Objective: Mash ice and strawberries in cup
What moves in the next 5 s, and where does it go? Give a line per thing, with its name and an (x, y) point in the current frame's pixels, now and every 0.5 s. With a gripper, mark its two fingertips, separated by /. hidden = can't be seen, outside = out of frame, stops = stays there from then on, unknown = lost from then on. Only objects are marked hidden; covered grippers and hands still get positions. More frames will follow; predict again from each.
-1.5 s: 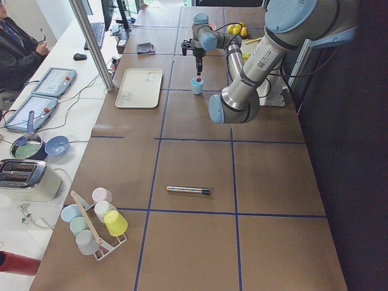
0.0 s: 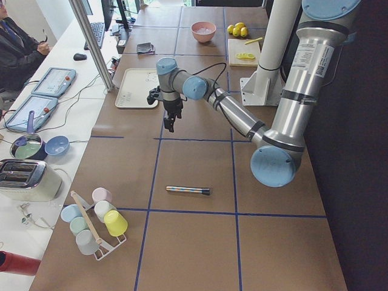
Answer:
steel muddler with black tip: (188, 190) (188, 190) (188, 190) (188, 190) (188, 190) (188, 190) (188, 190) (188, 190) (185, 179) (181, 168) (178, 144)
robot's left gripper: (172, 134)/(180, 121) (176, 165)/(183, 150) (172, 186)/(178, 170) (167, 194)/(171, 178) (172, 192)/(176, 177) (174, 192)/(177, 177) (175, 194)/(178, 179) (176, 196)/(179, 181) (177, 194)/(179, 185) (173, 179)/(175, 174) (161, 137)/(165, 134)

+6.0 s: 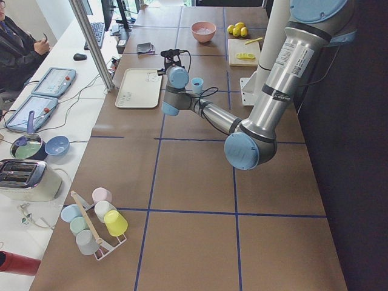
steel muddler with black tip: (172, 74) (189, 60) (196, 57) (197, 63) (196, 71) (197, 72) (195, 68) (193, 60) (191, 53) (184, 72) (176, 92)
robot's left gripper: (168, 68)/(173, 67) (187, 52)/(192, 51) (196, 47)/(201, 46) (194, 52)/(198, 52) (194, 62)/(198, 61) (195, 65)/(199, 64) (191, 57)/(195, 56) (186, 47)/(191, 46) (186, 43)/(190, 42) (179, 61)/(183, 60) (167, 83)/(171, 83)

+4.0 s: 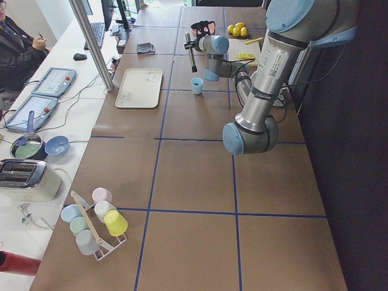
steel muddler with black tip: (191, 53) (183, 73) (175, 94) (171, 104) (171, 127) (172, 156) (173, 182) (178, 186) (182, 189) stops
robot's left gripper: (186, 44)/(190, 42) (178, 63)/(182, 61) (166, 85)/(171, 84) (157, 103)/(161, 101) (154, 129)/(156, 125) (158, 160)/(159, 155) (161, 189)/(162, 183) (162, 195)/(163, 189) (169, 193)/(170, 188) (172, 194)/(174, 186) (171, 185)/(174, 168)

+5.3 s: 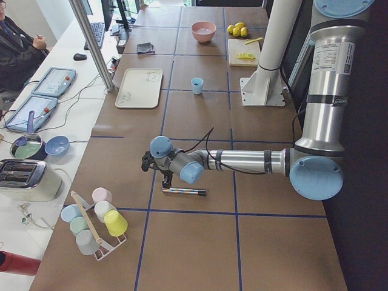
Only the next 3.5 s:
robot's left gripper: (165, 187)/(171, 170) (162, 195)/(169, 175) (163, 212)/(169, 189) (166, 218)/(172, 195) (170, 219)/(175, 196) stops

